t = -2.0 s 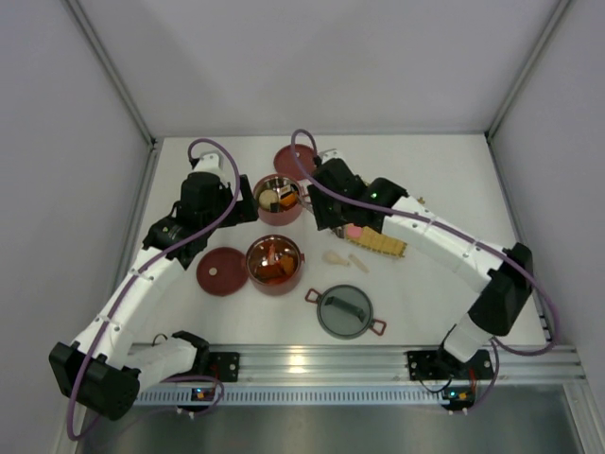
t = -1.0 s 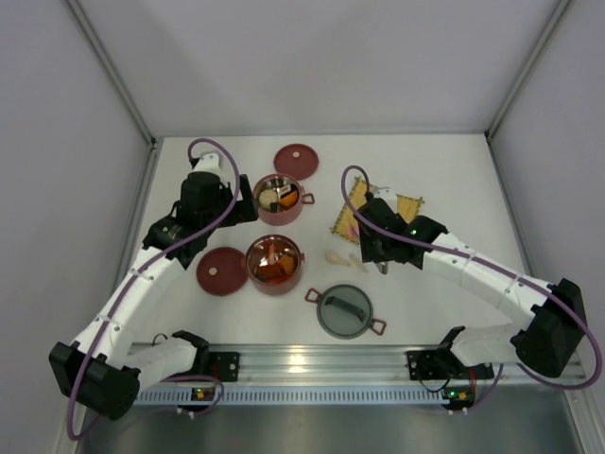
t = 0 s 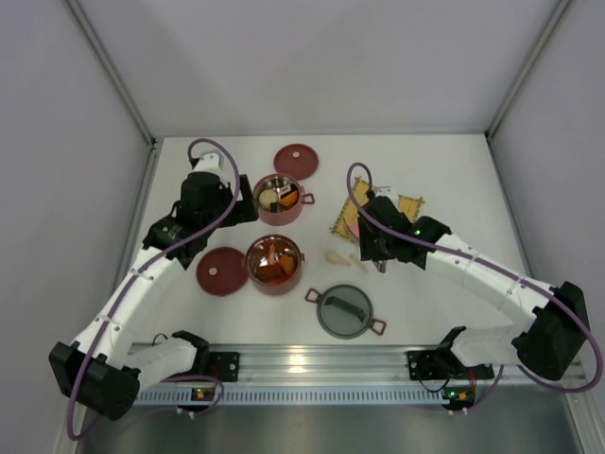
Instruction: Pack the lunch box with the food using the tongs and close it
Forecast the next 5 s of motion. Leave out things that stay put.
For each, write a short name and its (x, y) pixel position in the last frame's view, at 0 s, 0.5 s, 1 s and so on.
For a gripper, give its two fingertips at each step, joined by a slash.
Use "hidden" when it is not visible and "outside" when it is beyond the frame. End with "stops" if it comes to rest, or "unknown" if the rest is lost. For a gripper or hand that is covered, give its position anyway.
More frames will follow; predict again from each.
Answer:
metal tongs: (366, 246) (367, 249) (367, 249) (359, 230) (333, 209) (301, 197) (308, 206) (351, 206) (388, 215) (402, 234) (402, 238)
round pink food slice: (354, 231) (356, 230) (357, 230) (348, 211) (321, 192) (286, 183) (280, 196) stops
robot's right gripper: (364, 250)/(379, 249) (365, 254)/(379, 253) (366, 253)/(376, 252) (363, 239)/(373, 238) (336, 206)/(345, 205) (298, 209)/(306, 207) (294, 214)/(306, 211) (310, 207)/(323, 204) (388, 222)/(404, 223) (402, 243)/(417, 244) (399, 243)/(413, 244)

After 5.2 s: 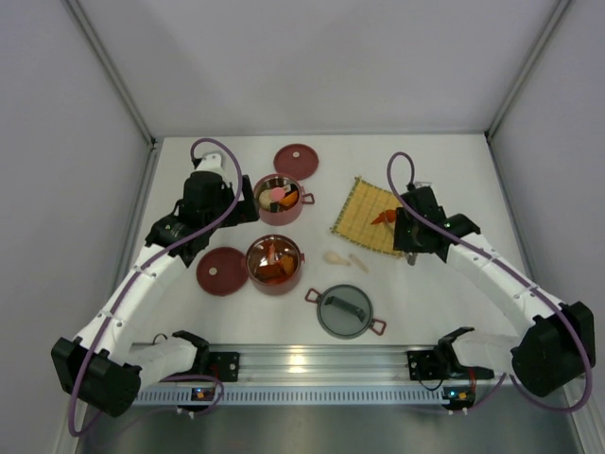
metal tongs: (401, 237) (401, 231) (402, 224) (399, 222) (378, 214) (334, 238) (314, 256) (314, 257) (318, 243) (396, 205) (452, 205)
orange-red food piece: (384, 218) (386, 213) (388, 208) (384, 208) (350, 201) (296, 227) (272, 251) (274, 259) stops
robot's right gripper: (398, 243)/(412, 244) (399, 242)/(408, 243) (400, 231)/(408, 232) (398, 227)/(405, 227) (380, 220)/(387, 220) (333, 245)/(339, 243) (316, 266)/(321, 263) (313, 266)/(322, 262) (313, 255)/(323, 251) (389, 208)/(401, 210) (449, 210)/(460, 216)

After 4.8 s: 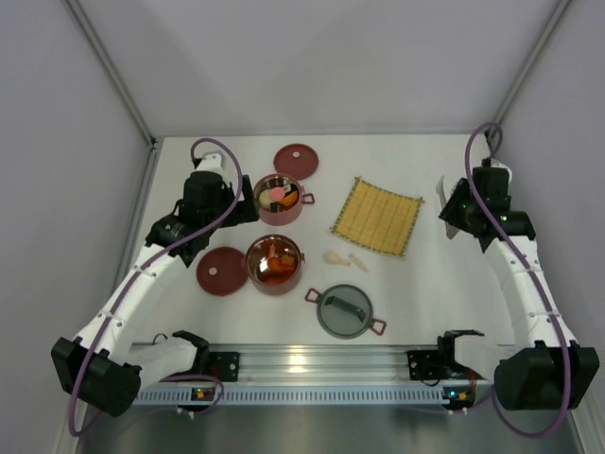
metal tongs: (450, 205) (456, 204) (452, 219) (450, 225) stops
robot's left gripper: (223, 210)/(257, 205) (224, 211)/(258, 206) (225, 211)/(258, 206) (225, 211)/(258, 206) (222, 210)/(256, 205) (219, 200)/(254, 193) (226, 190)/(259, 181) stops
robot's right gripper: (444, 212)/(455, 217) (450, 213)/(464, 220) (440, 231)/(459, 239) (439, 227)/(462, 238) (384, 153)/(411, 159) (336, 133)/(355, 137) (304, 156)/(321, 157) (308, 161)/(322, 162) stops

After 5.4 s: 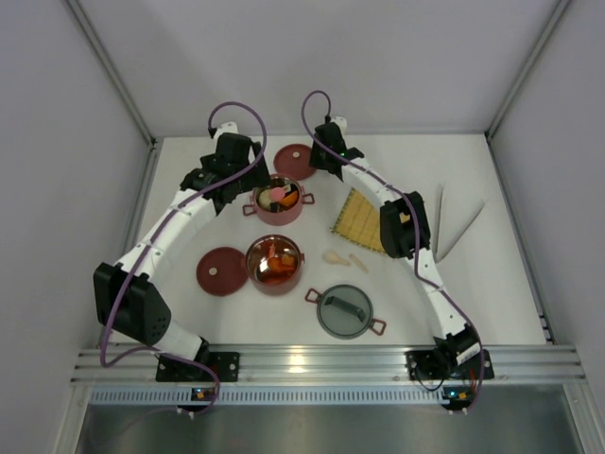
robot's left gripper: (229, 185)/(262, 176) (236, 170)/(269, 161) (240, 162)/(272, 153) (235, 153)/(266, 143) (236, 149)/(265, 139) (243, 148)/(271, 140) (249, 150)/(277, 144) (257, 161)/(283, 156) (261, 168)/(287, 166) (257, 172)/(283, 170) (251, 185)/(275, 183)
robot's right gripper: (312, 162)/(322, 164) (313, 164)/(320, 165) (314, 167)/(318, 168) (315, 168)/(318, 169) (318, 171)/(318, 172) (323, 181)/(325, 181) (325, 182)/(329, 183) (327, 183)/(332, 183) (328, 182)/(332, 183) (329, 184)/(333, 185) (333, 188)/(337, 189)

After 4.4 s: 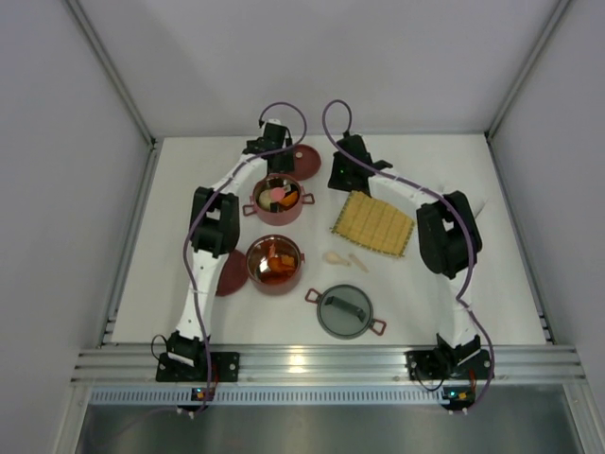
round pink food slice: (277, 194) (274, 204) (274, 210) (273, 213) (273, 213) (273, 213) hidden hidden hidden hidden hidden
dark red round lid: (299, 162) (294, 171) (291, 178) (290, 180) (290, 170) (289, 150) (284, 166) (278, 194) (275, 212) stops
pink lunch box bowl with handles: (278, 200) (276, 211) stops
robot's left gripper: (258, 170)/(284, 169) (251, 184)/(275, 182) (255, 191)/(269, 189) (265, 183)/(265, 183) (267, 173)/(267, 173) (262, 150)/(262, 150) (251, 175)/(252, 175) (242, 207)/(242, 207) (247, 217)/(248, 217) stops
robot's right gripper: (329, 184)/(333, 185) (333, 187)/(337, 188) (334, 188)/(338, 189) (334, 189)/(338, 190) (336, 189)/(340, 189) (339, 184)/(343, 185) (341, 184)/(345, 184) (326, 189)/(331, 189) (319, 189)/(324, 189) (303, 190)/(308, 190) (288, 212)/(290, 212)

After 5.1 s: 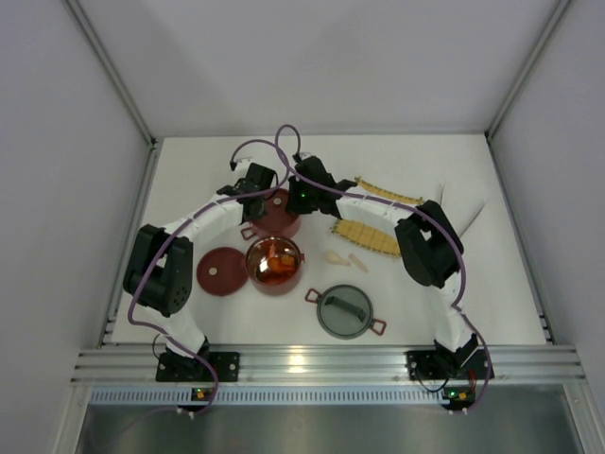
dark red round lid: (276, 210) (278, 208) (281, 195) stops
pink lunch box bowl with handles: (276, 216) (277, 214) (282, 203) stops
robot's left gripper: (248, 214)/(248, 214) (249, 212)/(250, 212) (255, 199)/(258, 198) (255, 188)/(261, 187) (258, 181)/(258, 181) (264, 191)/(264, 191) (252, 182)/(261, 180) (216, 219)/(226, 212) (196, 267)/(205, 254) (201, 296)/(208, 283) (204, 298)/(211, 284)
robot's right gripper: (286, 210)/(288, 210) (288, 208)/(289, 208) (294, 202)/(296, 202) (294, 201)/(295, 201) (293, 201)/(294, 201) (293, 200)/(294, 201) (293, 200)/(295, 200) (285, 180)/(289, 180) (303, 171)/(309, 171) (318, 192)/(324, 192) (320, 198)/(327, 198)

